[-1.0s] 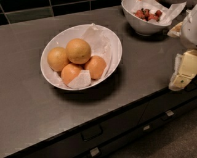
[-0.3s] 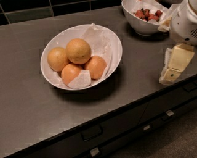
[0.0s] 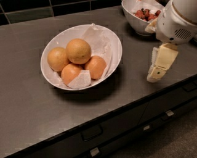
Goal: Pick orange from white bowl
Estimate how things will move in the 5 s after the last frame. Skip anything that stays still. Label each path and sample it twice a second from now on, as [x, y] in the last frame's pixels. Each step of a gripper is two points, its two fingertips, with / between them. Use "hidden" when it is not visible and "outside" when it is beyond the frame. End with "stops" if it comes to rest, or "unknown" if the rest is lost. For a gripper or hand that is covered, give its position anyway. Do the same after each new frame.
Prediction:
robot gripper with cream fingers: [150, 81]/[146, 30] [147, 79]/[141, 27] [136, 73]/[130, 19] [118, 69]/[112, 16] [105, 69]/[100, 21] [96, 69]/[91, 24] [93, 70]/[90, 25] [89, 70]/[90, 26] [86, 68]/[87, 25] [82, 65]/[84, 29] [79, 66]/[80, 33]

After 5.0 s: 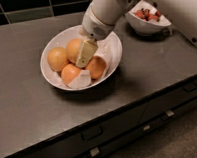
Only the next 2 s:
robot gripper with cream fingers: [79, 66]/[80, 33] [78, 67]/[79, 35] [77, 67]/[79, 37] [76, 67]/[79, 39] [76, 65]/[79, 42]

